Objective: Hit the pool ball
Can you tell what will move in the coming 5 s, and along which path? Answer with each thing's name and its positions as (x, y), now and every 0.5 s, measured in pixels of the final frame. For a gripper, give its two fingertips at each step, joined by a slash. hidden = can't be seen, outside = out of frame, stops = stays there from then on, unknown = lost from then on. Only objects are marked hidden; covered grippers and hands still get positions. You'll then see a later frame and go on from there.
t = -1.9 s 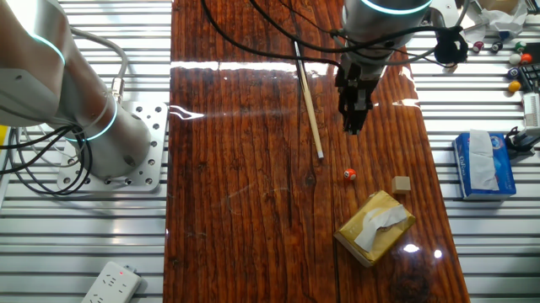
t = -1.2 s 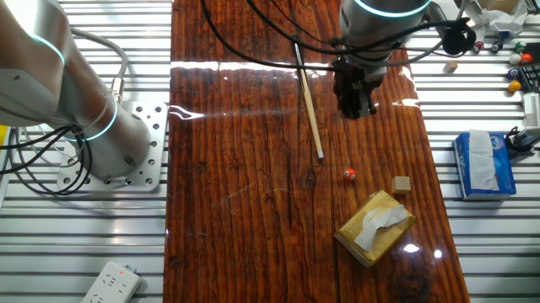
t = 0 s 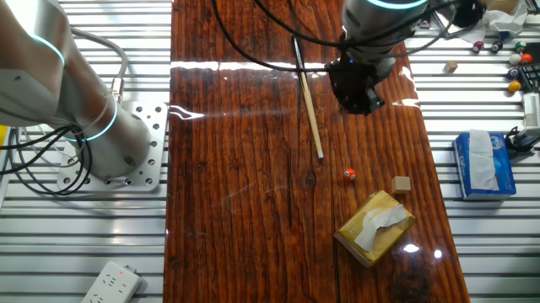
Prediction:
gripper: (345, 111)/(345, 111) (346, 108)/(346, 108) (347, 107)/(347, 107) (350, 101)/(350, 101) (354, 95)/(354, 95) stops

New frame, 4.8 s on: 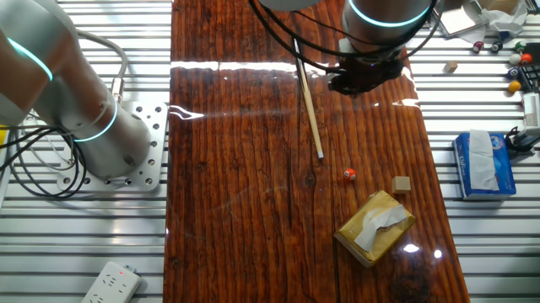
gripper: (354, 94)/(354, 94) (355, 94)/(355, 94) (354, 93)/(354, 93) (346, 82)/(352, 81) (328, 70)/(344, 69) (332, 60)/(340, 60) (329, 52)/(338, 52) stops

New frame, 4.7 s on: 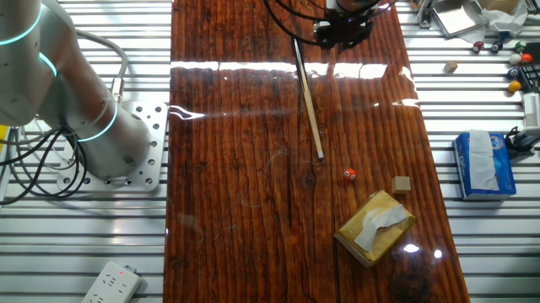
gripper: (329, 52)/(337, 52) (329, 52)/(338, 52) (330, 53)/(338, 52) (318, 50)/(326, 50) (304, 46)/(312, 46) (298, 48)/(306, 48) stops

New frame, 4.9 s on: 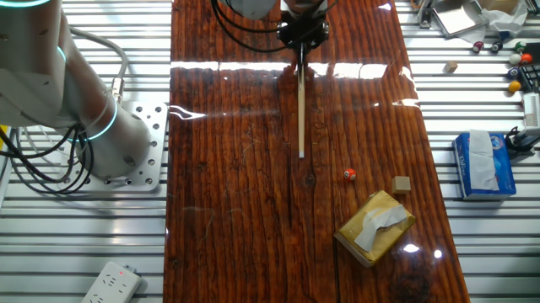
wooden pool cue with black handle: (301, 96) (307, 94) (317, 90) (327, 87) (329, 91) (330, 93) (331, 92) stops
gripper: (299, 52)/(305, 52) (298, 50)/(304, 50) (298, 48)/(304, 46) (306, 42)/(313, 40) (308, 50)/(314, 48) stops

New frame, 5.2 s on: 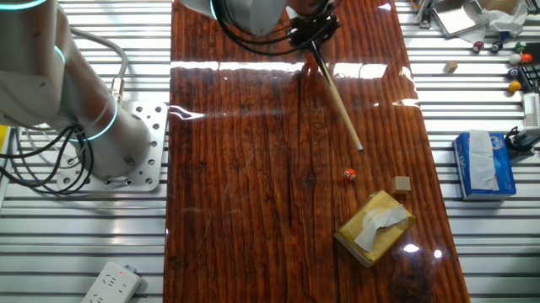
wooden pool cue with black handle: (336, 93) (338, 93) (340, 95) (339, 98) (337, 99) (333, 101) (332, 102) (332, 105) (333, 111) stops
orange striped pool ball: (349, 174) (349, 174) (349, 174) (349, 174) (349, 174) (349, 174) (349, 174) (349, 174) (353, 182) stops

